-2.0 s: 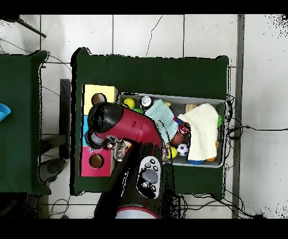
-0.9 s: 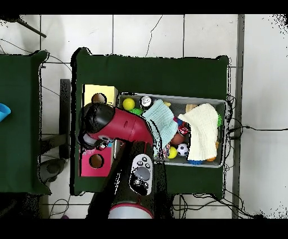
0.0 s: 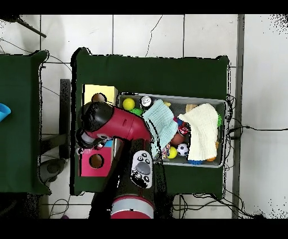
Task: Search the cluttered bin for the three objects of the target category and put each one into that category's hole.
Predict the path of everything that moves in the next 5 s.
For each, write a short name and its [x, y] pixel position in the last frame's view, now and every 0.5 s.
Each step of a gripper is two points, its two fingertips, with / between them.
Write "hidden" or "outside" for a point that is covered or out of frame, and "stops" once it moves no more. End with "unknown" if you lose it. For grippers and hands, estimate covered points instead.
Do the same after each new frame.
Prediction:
clear plastic bottle: [90, 146] [91, 145] [91, 144] [91, 143] [93, 141] [95, 139] [96, 137] [97, 136] [97, 135] [90, 137] [79, 141]
gripper: [89, 144]/[93, 146] [89, 143]/[93, 146] [89, 143]/[93, 145] [90, 141]/[94, 144] [93, 138]/[97, 141] [95, 135]/[99, 138] [94, 134]/[101, 138] [94, 133]/[102, 138] [94, 132]/[102, 137] [87, 134]/[96, 139] [82, 136]/[89, 140]

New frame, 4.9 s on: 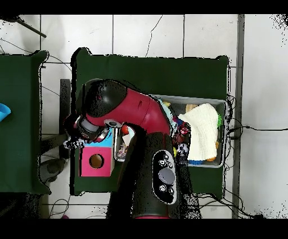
clear plastic bottle: [80, 141] [78, 142] [85, 143] [104, 142] [123, 135] [124, 132] [124, 131] hidden hidden hidden [124, 131]
gripper: [81, 136]/[90, 140] [81, 137]/[87, 140] [82, 139]/[89, 142] [84, 140]/[94, 145] [85, 140]/[95, 145] [85, 139]/[95, 144] [92, 137]/[102, 142] [108, 135]/[117, 140] [115, 132]/[124, 136] [119, 126]/[128, 130] [123, 122]/[132, 126]

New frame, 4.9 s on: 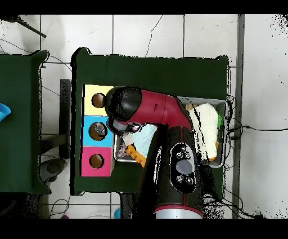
gripper: [121, 123]/[131, 127] [125, 121]/[134, 124] [127, 120]/[136, 123] [127, 119]/[136, 122] [124, 116]/[133, 120] [125, 108]/[133, 113] [126, 108]/[134, 112] [126, 110]/[134, 114] [122, 113]/[130, 117] [119, 118]/[127, 122] [121, 123]/[129, 126]

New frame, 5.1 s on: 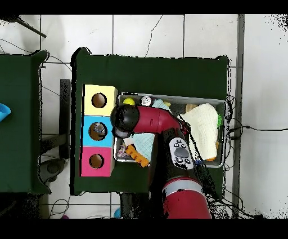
gripper: [121, 124]/[130, 127] [122, 130]/[131, 133] [123, 129]/[131, 132] [123, 128]/[131, 131] [122, 128]/[128, 130] [121, 128]/[126, 129] [121, 127]/[126, 129] [118, 130]/[123, 132] [115, 132]/[119, 134] [106, 128]/[111, 130] [96, 128]/[101, 131]

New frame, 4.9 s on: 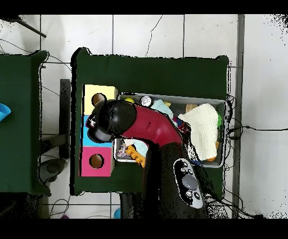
clear plastic bottle: hidden [96, 141] [93, 144] [89, 145] [88, 144] [88, 138] [93, 129] [96, 127] [96, 130] stops
gripper: [97, 128]/[101, 130] [93, 137]/[97, 139] [90, 142]/[94, 144] [87, 143]/[91, 145] [87, 143]/[91, 145] [87, 134]/[91, 136] [91, 123]/[95, 125] [94, 123]/[98, 125] [94, 126]/[98, 129] stops

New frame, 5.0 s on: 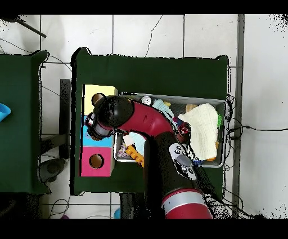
gripper: [94, 128]/[98, 130] [94, 129]/[98, 131] [93, 129]/[98, 131] [92, 129]/[96, 131] [90, 131]/[94, 133] [90, 132]/[94, 134] [88, 131]/[96, 135] [87, 131]/[96, 135] [87, 130]/[96, 135] [83, 133]/[93, 137] [80, 136]/[90, 140]

